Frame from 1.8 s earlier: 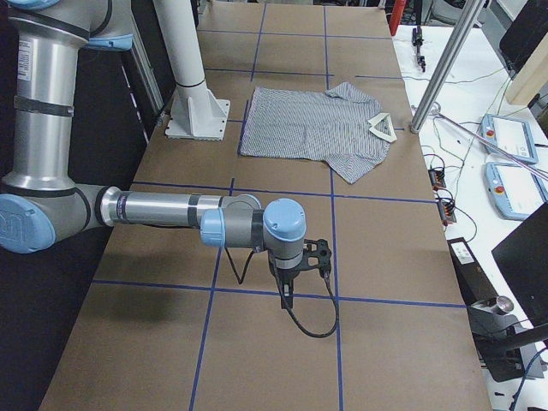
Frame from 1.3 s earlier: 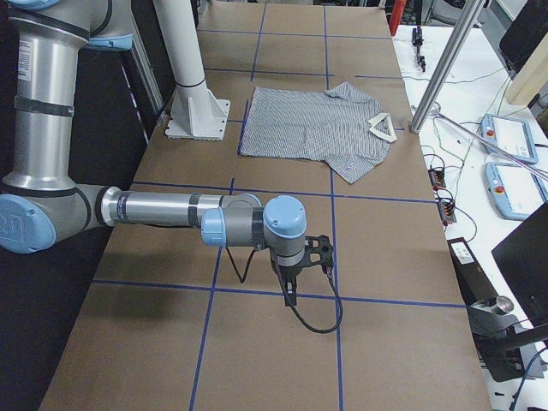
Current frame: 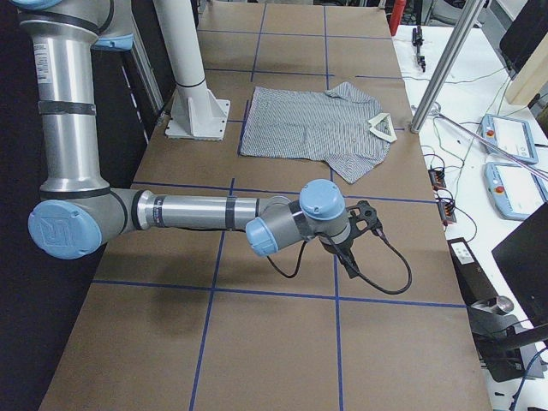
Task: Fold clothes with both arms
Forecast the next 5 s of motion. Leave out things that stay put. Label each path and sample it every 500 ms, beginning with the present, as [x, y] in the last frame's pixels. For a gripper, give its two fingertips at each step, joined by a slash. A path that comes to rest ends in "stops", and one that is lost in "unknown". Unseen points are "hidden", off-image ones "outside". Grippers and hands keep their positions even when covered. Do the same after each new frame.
robot's right gripper: [338, 243]/[352, 270] [356, 190]/[363, 214] [359, 161]/[360, 176] [354, 169]/[354, 180] [352, 174]/[352, 184] [352, 176]/[353, 185] [352, 178]/[352, 186] [353, 180]/[353, 181] [355, 163]/[355, 163] [353, 132]/[353, 132] [350, 123]/[350, 123]

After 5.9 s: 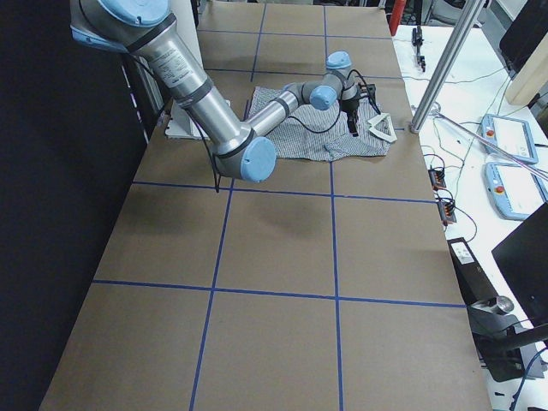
robot's left gripper: outside/[327, 6] [339, 17]/[333, 22] [346, 47]/[344, 52] [349, 67]/[349, 72] [348, 78]/[348, 84] [346, 83]/[346, 88] [346, 86]/[346, 87] [349, 87]/[349, 87] [350, 96]/[350, 96] [347, 101]/[348, 105] [335, 86]/[334, 95]
robot's right gripper: [356, 122]/[356, 137] [363, 150]/[369, 169] [355, 185]/[364, 209] [353, 192]/[361, 216] [353, 193]/[361, 217] [352, 194]/[360, 219] [352, 195]/[360, 219] [351, 196]/[359, 220] [351, 196]/[359, 220] [352, 192]/[360, 216] [343, 164]/[347, 188]

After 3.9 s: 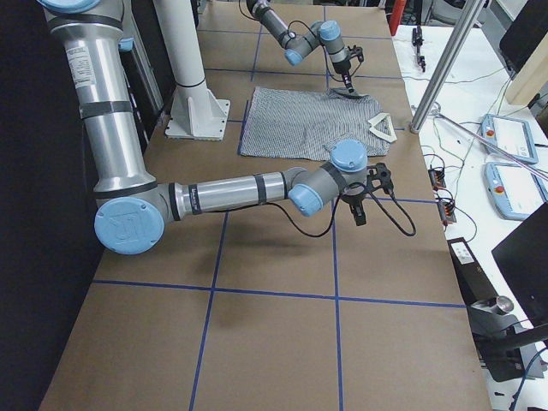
robot's left gripper: [351, 93]/[351, 93] [348, 102]/[348, 104] [338, 90]/[337, 98] [312, 76]/[309, 83] [283, 75]/[281, 81] [262, 85]/[263, 89] [259, 88]/[260, 92] stops
robot's right gripper: [351, 196]/[359, 220] [352, 193]/[360, 218] [347, 170]/[352, 195] [305, 140]/[304, 162] [264, 136]/[259, 154] [254, 138]/[248, 153] stops

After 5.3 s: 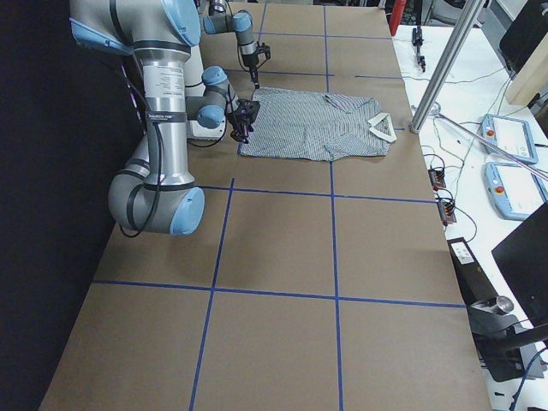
striped polo shirt: [313, 125] [313, 125] [313, 125] [313, 125] [308, 123] [301, 120] [293, 117] [301, 119] [312, 121] [318, 124] [319, 125]
robot's left gripper: [258, 90]/[258, 90] [257, 90]/[257, 90] [256, 90]/[256, 90] [256, 90]/[256, 91] [255, 90]/[255, 91] [253, 85]/[253, 86] [245, 51]/[245, 51] [274, 44]/[274, 44] [310, 46]/[310, 47] [332, 67]/[332, 67] [339, 79]/[339, 79]
robot's right gripper: [252, 133]/[247, 144] [250, 137]/[245, 146] [248, 142]/[244, 150] [249, 149]/[245, 156] [249, 150]/[247, 153] [247, 141]/[247, 141] [234, 110]/[234, 110] [256, 103]/[256, 104] [308, 114]/[308, 114] [343, 136]/[343, 136] [355, 145]/[355, 146]

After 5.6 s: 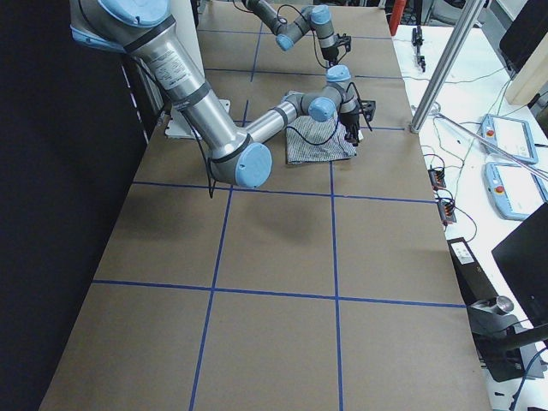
striped polo shirt: [320, 128] [320, 128] [319, 128] [319, 128] [319, 128] [319, 126] [319, 125] [323, 121] [335, 109] [347, 98] [347, 99]
robot's left gripper: [337, 81]/[337, 82] [335, 72]/[332, 80] [313, 74]/[310, 82] [296, 88]/[296, 93] [291, 92]/[290, 96] [285, 97]/[285, 100] [290, 95]/[290, 95] [316, 79]/[316, 79] [351, 72]/[351, 72] [367, 68]/[367, 69] [366, 62]/[363, 71]
robot's right gripper: [356, 144]/[356, 146] [359, 138]/[359, 152] [353, 141]/[354, 159] [353, 143]/[354, 160] [352, 145]/[353, 163] [352, 146]/[353, 163] [352, 146]/[353, 163] [352, 146]/[353, 163] [352, 145]/[352, 163] [350, 140]/[348, 157] [351, 120]/[344, 133]

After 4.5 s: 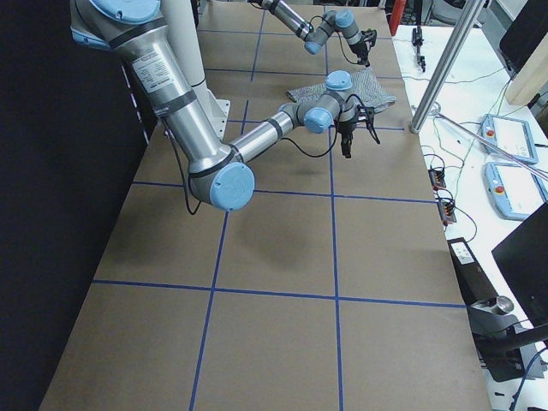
striped polo shirt: [347, 98] [347, 99] [347, 100] [346, 101] [346, 101] [347, 102] [344, 106] [334, 115] [325, 125] stops
robot's left gripper: [367, 69]/[367, 69] [366, 62]/[363, 71] [365, 59]/[361, 70] [365, 59]/[361, 70] [364, 59]/[360, 70] [364, 59]/[360, 70] [364, 58]/[359, 69] [363, 59]/[359, 70] stops
robot's right gripper: [350, 140]/[349, 157] [351, 121]/[344, 134] [351, 116]/[345, 126] [347, 116]/[340, 126] [346, 121]/[340, 128] [347, 122]/[347, 123] [334, 129]/[334, 129] [306, 145]/[305, 146] [299, 139]/[296, 146] [292, 124]/[289, 136] [280, 128]/[281, 136]

